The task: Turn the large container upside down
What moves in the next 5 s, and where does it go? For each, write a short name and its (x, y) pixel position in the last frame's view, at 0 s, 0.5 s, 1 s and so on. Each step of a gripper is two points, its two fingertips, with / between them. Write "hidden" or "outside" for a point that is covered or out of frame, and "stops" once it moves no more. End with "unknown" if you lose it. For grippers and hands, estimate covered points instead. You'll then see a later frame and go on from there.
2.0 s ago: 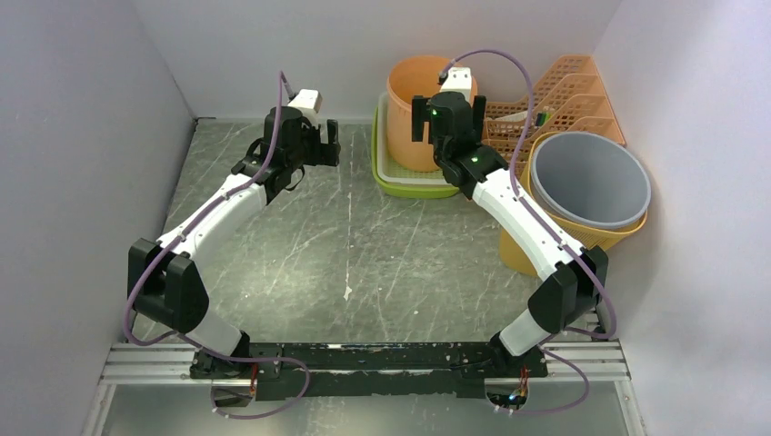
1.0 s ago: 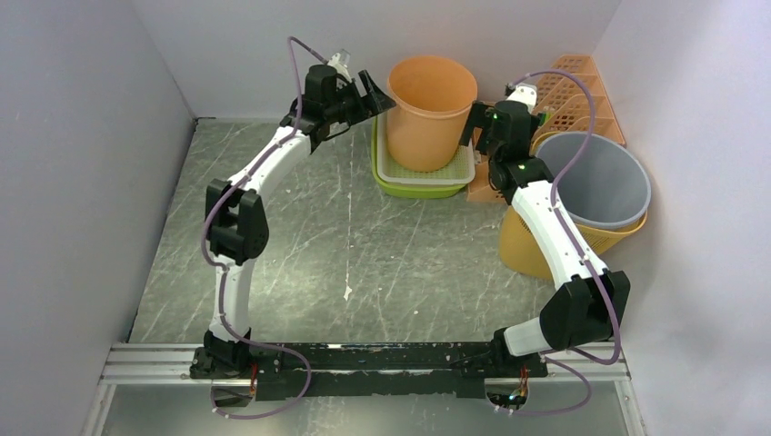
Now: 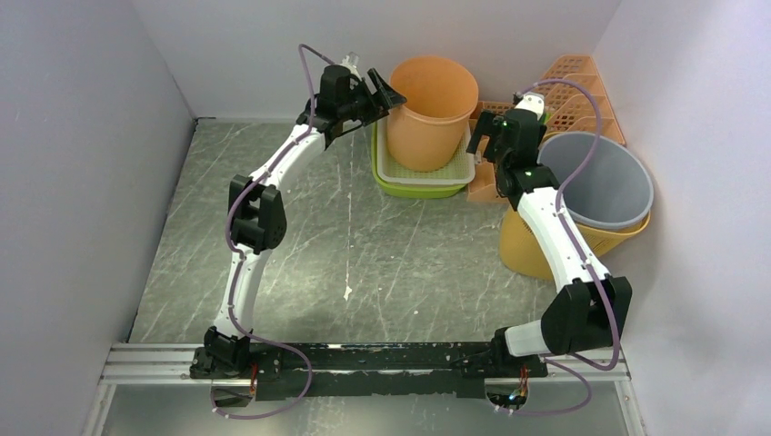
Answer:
orange printed bucket: (431, 112) (424, 112) (417, 120) (422, 124) (428, 126) (429, 126) (428, 127) (425, 122) (426, 81) (369, 132) (346, 141)
robot's left gripper: (391, 114)/(408, 102) (383, 110)/(392, 107) (374, 143)/(376, 142) (356, 163)/(381, 159) (364, 138)/(391, 140) (387, 133)/(413, 148) (385, 142)/(393, 146) (385, 140)/(385, 140) (363, 89)/(363, 89) (311, 131)/(311, 131) (283, 138)/(283, 138)
robot's right gripper: (477, 137)/(514, 146) (477, 138)/(514, 148) (477, 140)/(513, 150) (474, 144)/(510, 154) (474, 147)/(509, 157) (471, 150)/(506, 160) (469, 154)/(503, 163) (468, 158)/(502, 168) (469, 164)/(502, 174) (476, 153)/(510, 165) (475, 160)/(510, 171)

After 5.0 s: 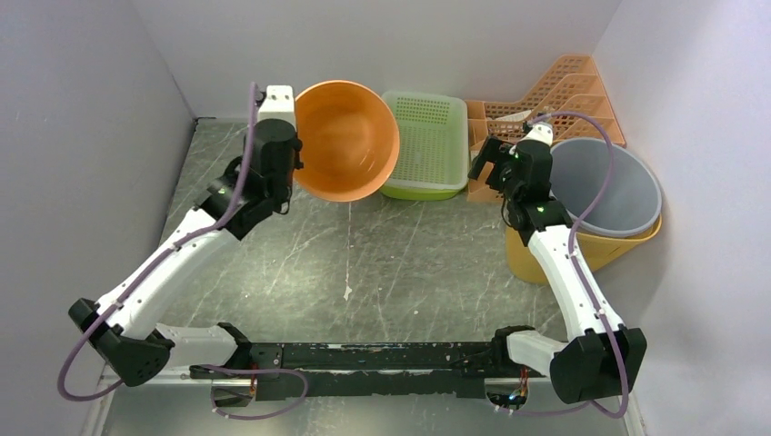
orange printed bucket: (345, 141) (335, 183) (328, 183) (315, 169) (313, 170) (312, 172) (309, 170) (302, 166) (273, 134) (334, 182) (389, 226)
robot's left gripper: (282, 137)/(282, 137) (279, 179)/(279, 179) (272, 181)/(282, 181) (258, 165)/(298, 171) (315, 136)/(343, 153) (333, 157)/(356, 174) (343, 171)/(360, 185) (333, 171)/(343, 178) (317, 141)/(317, 141) (348, 178)/(348, 178) (370, 209)/(370, 209)

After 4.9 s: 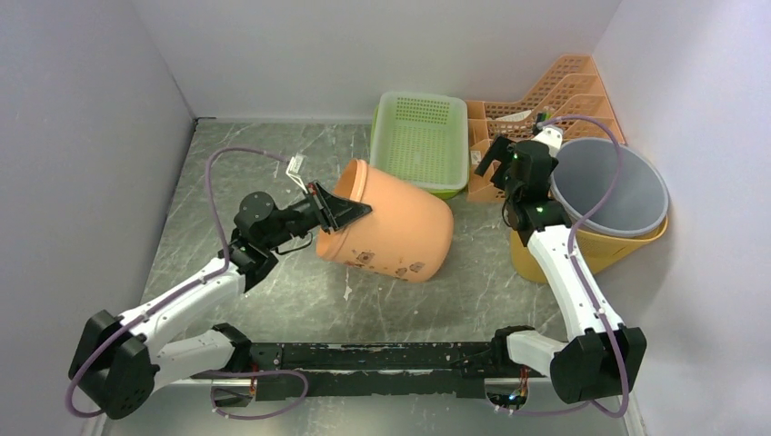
orange printed bucket: (385, 223) (409, 247) (381, 229) (368, 222) (363, 217) (352, 218) (341, 219) (336, 214) (336, 213) (330, 210) (286, 176)
robot's left gripper: (369, 206)/(369, 206) (376, 217)/(376, 217) (342, 201)/(342, 201) (322, 202)/(321, 201) (312, 225)/(310, 216) (310, 226)/(309, 216) (301, 203)/(305, 195) (283, 205)/(293, 196) (243, 140)/(260, 133) (237, 138)/(261, 135) (235, 131)/(260, 133)
robot's right gripper: (486, 158)/(520, 173) (488, 152)/(522, 168) (489, 148)/(523, 165) (485, 150)/(519, 166) (479, 155)/(511, 170) (477, 157)/(510, 170) (476, 157)/(509, 171) (458, 172)/(492, 183) (402, 237)/(437, 233) (377, 256)/(411, 248) (320, 219)/(353, 210)

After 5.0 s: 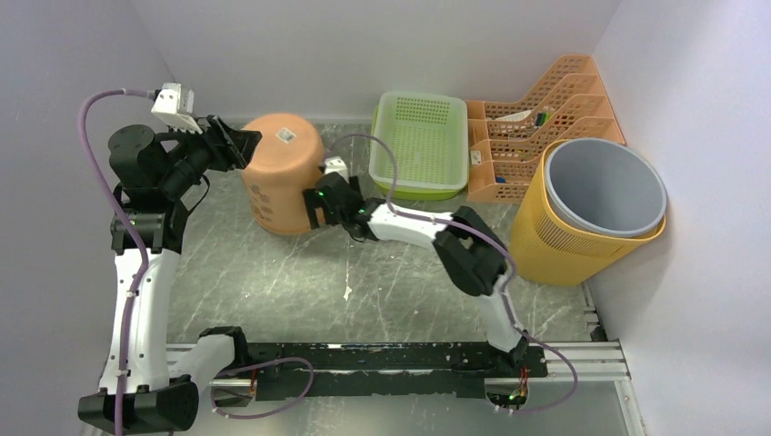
orange printed bucket: (283, 173) (251, 152) (252, 150) (252, 149) (246, 145) (230, 133) (217, 122) stops
robot's left gripper: (235, 131)/(260, 133) (244, 146)/(267, 149) (262, 155)/(281, 159) (311, 205)/(329, 208) (303, 195)/(323, 193) (268, 165)/(287, 160) (254, 164)/(274, 159) (244, 165)/(266, 159) (261, 161)/(287, 157) (322, 173)/(344, 176) (363, 158)/(384, 172)
robot's right gripper: (313, 215)/(345, 206) (266, 196)/(294, 182) (310, 209)/(341, 196) (374, 175)/(409, 173) (417, 171)/(452, 175) (424, 177)/(460, 181) (425, 182)/(460, 185) (424, 187)/(459, 189) (425, 192)/(460, 194) (435, 177)/(472, 181) (443, 166)/(482, 172)

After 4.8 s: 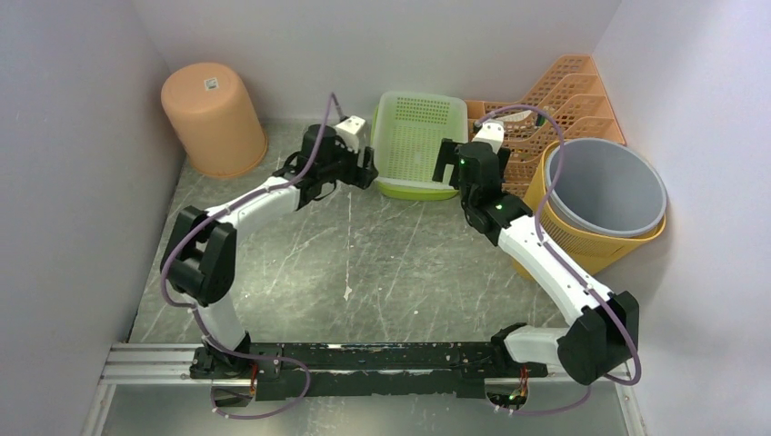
grey bucket: (594, 200) (594, 200) (594, 200) (594, 200) (594, 200) (594, 200) (594, 200) (594, 200) (594, 201) (598, 208) (608, 217)
yellow perforated basket: (584, 213) (584, 213) (584, 213) (584, 213) (584, 213) (584, 213) (584, 213) (584, 213) (584, 214) (585, 221) (583, 235)
robot's left gripper: (355, 163)/(377, 174) (353, 192)/(373, 204) (363, 219)/(381, 233) (368, 232)/(385, 247) (373, 237)/(390, 252) (373, 241)/(390, 256) (375, 247)/(391, 262) (372, 252)/(388, 267) stops
robot's right gripper: (444, 161)/(482, 167) (458, 148)/(499, 157) (497, 147)/(539, 162) (536, 149)/(576, 170) (544, 160)/(580, 182) (541, 158)/(576, 180) (545, 152)/(581, 176) (549, 157)/(584, 182) (550, 159)/(583, 184) (555, 162)/(559, 165) (569, 161)/(571, 162)

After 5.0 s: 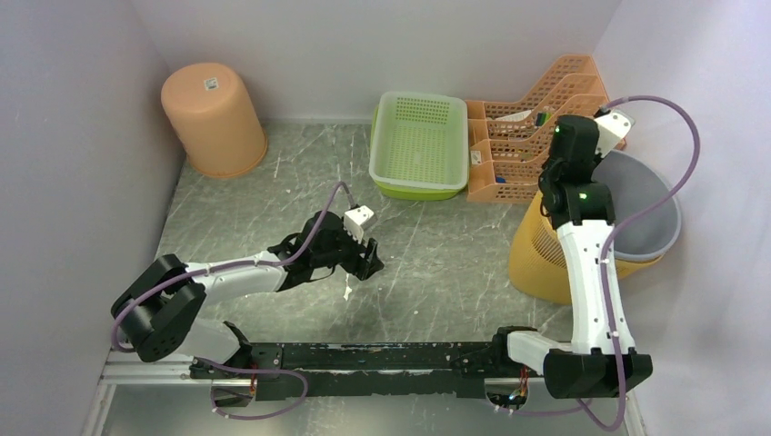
grey bucket: (608, 217) (623, 177) (645, 147) (624, 118) (519, 118) (473, 123) (403, 143) (316, 176) (260, 202) (260, 214) (277, 217)
yellow perforated basket: (583, 235) (575, 221) (570, 212) stops
robot's left gripper: (367, 250)/(383, 265) (363, 253)/(380, 269) (361, 245)/(378, 261) (347, 229)/(369, 243) (274, 146)/(310, 149) (242, 143)/(281, 144) (244, 137)/(283, 138) (210, 126)/(249, 125) (206, 126)/(246, 126) (215, 128)/(255, 129) (230, 129)/(272, 130)
robot's right gripper: (569, 160)/(571, 162) (583, 131)/(586, 133) (647, 97)/(650, 99) (645, 85)/(648, 86) (540, 85)/(542, 85) (492, 92)/(494, 92) (387, 98)/(389, 98) (311, 148)/(312, 147) (261, 168)/(262, 168) (291, 181)/(291, 182) (331, 192)/(330, 193)

